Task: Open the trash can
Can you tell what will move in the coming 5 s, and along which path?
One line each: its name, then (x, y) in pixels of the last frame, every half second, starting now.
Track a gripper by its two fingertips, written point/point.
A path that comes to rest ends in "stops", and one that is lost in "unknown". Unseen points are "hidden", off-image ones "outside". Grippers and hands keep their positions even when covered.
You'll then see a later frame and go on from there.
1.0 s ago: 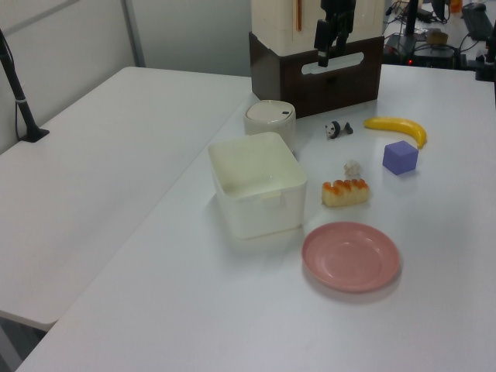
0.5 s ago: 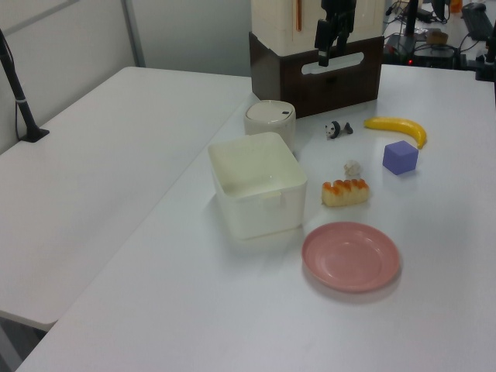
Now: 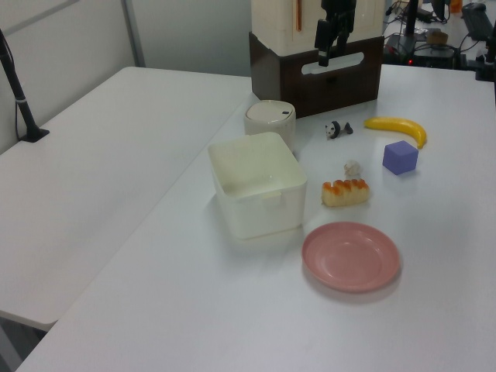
gripper: (340, 55)/(324, 66) (340, 54)/(324, 65) (340, 54)/(324, 65) (339, 54)/(324, 66) (339, 56)/(325, 68) (316, 76)/(314, 79) (285, 92)/(285, 92) (285, 93)/(284, 93) (290, 104)/(290, 104) (288, 109)/(288, 110) (284, 109)/(284, 109)

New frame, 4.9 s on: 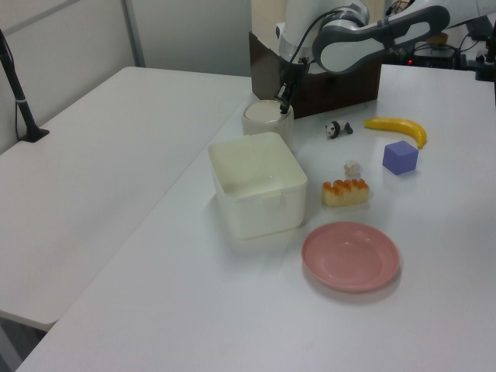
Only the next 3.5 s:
gripper: (284, 109)/(284, 109) (285, 109)/(284, 109) (283, 105)/(283, 105) (286, 79)/(285, 79) (316, 82)/(316, 83) (326, 71)/(326, 72) (330, 64)/(322, 72) (331, 51)/(320, 60)

